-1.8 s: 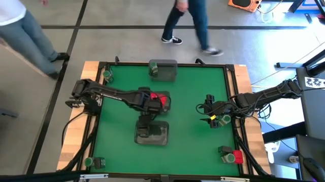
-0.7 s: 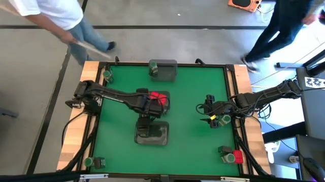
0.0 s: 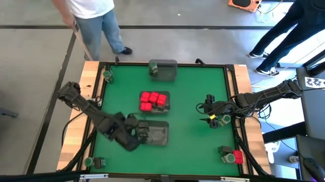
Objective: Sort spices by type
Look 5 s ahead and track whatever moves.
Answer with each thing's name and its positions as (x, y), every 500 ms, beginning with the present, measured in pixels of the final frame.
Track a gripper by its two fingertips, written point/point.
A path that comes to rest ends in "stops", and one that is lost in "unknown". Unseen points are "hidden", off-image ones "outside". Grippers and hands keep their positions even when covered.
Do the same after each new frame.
robot's left gripper: (130, 127)/(136, 137) (116, 165)/(125, 171) (94, 179)/outside (91, 168)/(103, 172) (93, 169)/(104, 172) (102, 163)/(113, 167) (109, 157)/(117, 164) (111, 154)/(116, 164) (112, 153)/(117, 162) (116, 156)/(120, 163) (136, 151)/(141, 159)
robot's right gripper: (200, 119)/(199, 109) (200, 120)/(200, 110) (200, 120)/(200, 110) (200, 120)/(200, 110) (199, 120)/(199, 110) (199, 120)/(199, 110) (199, 120)/(199, 110) (199, 120)/(199, 110) (199, 120)/(199, 110) (198, 120)/(199, 110) (193, 126)/(191, 116)

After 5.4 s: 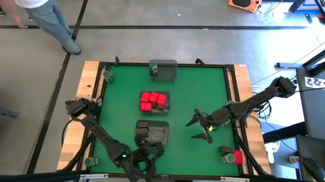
black spice tin: (158, 149) (175, 151) (178, 151) (178, 151) (177, 151) (178, 152) (178, 154) (178, 154) (176, 153) (174, 149) (173, 147)
robot's left gripper: (159, 145)/(162, 154) (175, 146)/(178, 156) (179, 147)/(181, 156) (179, 147)/(181, 156) (179, 145)/(182, 156) (178, 147)/(181, 159) (174, 151)/(177, 164) (172, 156)/(174, 169) (171, 152)/(174, 164) (171, 151)/(174, 163) (170, 154)/(172, 166)
robot's right gripper: (190, 139)/(186, 128) (193, 150)/(188, 139) (185, 151)/(182, 139) (183, 151)/(180, 139) (181, 152)/(179, 140) (181, 152)/(179, 140) (185, 157)/(181, 145) (189, 164)/(184, 153) (180, 160)/(178, 148) (178, 150)/(179, 138) (183, 152)/(182, 140)

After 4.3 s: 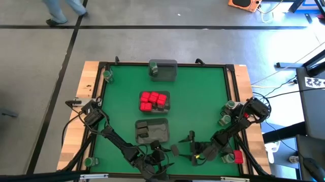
black spice tin: (175, 150) (174, 148) (173, 146) (173, 145) (174, 146) (171, 143) (159, 132) (157, 130) (157, 129) stops
robot's left gripper: (171, 151)/(174, 163) (171, 152)/(174, 164) (169, 156)/(171, 168) (168, 155)/(171, 167) (167, 159)/(169, 171) (156, 153)/(159, 165) (144, 137)/(150, 147) (140, 133)/(147, 142) stops
robot's right gripper: (179, 154)/(178, 142) (180, 144)/(182, 133) (179, 153)/(179, 141) (172, 151)/(173, 140) (173, 150)/(173, 146) (172, 147)/(172, 142) (158, 131)/(158, 126) (156, 128)/(156, 123) (156, 127)/(156, 122) (157, 129)/(157, 120) (167, 126)/(166, 116)

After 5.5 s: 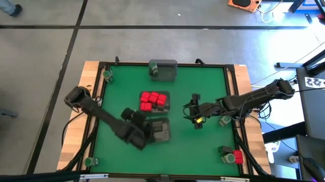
green-lidded spice jar: (108, 76) (108, 76) (108, 76) (108, 76) (109, 77) (112, 79) (116, 80) (120, 79) (129, 74) hidden hidden
robot's left gripper: (142, 113)/(150, 121) (125, 82)/(135, 87) (110, 67)/(119, 72) (103, 71)/(113, 76) (104, 72)/(113, 77) (106, 76)/(115, 81) (114, 79)/(121, 84) (118, 80)/(123, 84) (129, 74)/(134, 78) (147, 67)/(151, 72) (155, 68)/(157, 74)
robot's right gripper: (184, 116)/(184, 107) (185, 109)/(186, 100) (185, 103)/(187, 94) stops

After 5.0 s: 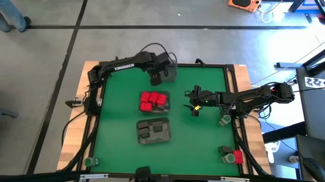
robot's left gripper: (155, 68)/(157, 74) (154, 70)/(155, 76) (154, 70)/(155, 77) (154, 70)/(154, 78) (145, 60)/(149, 69) (121, 59)/(129, 64) (109, 65)/(118, 68) (107, 65)/(116, 68) (106, 67)/(114, 70) (106, 68)/(113, 70) (109, 71)/(117, 74)

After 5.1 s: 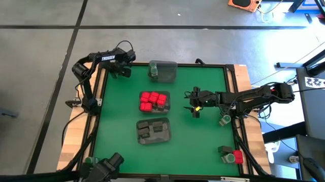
black spice tin: (113, 73) (121, 80) (129, 86) hidden hidden hidden hidden hidden hidden (155, 134) (155, 134)
robot's left gripper: (110, 72)/(118, 75) (118, 74)/(121, 75) (127, 78)/(129, 80) (134, 93)/(137, 95) (139, 100)/(141, 103) (153, 116)/(154, 119) (161, 134)/(162, 138) (157, 133)/(158, 137) (157, 130)/(159, 139) (155, 127)/(158, 137) (132, 139)/(136, 147)

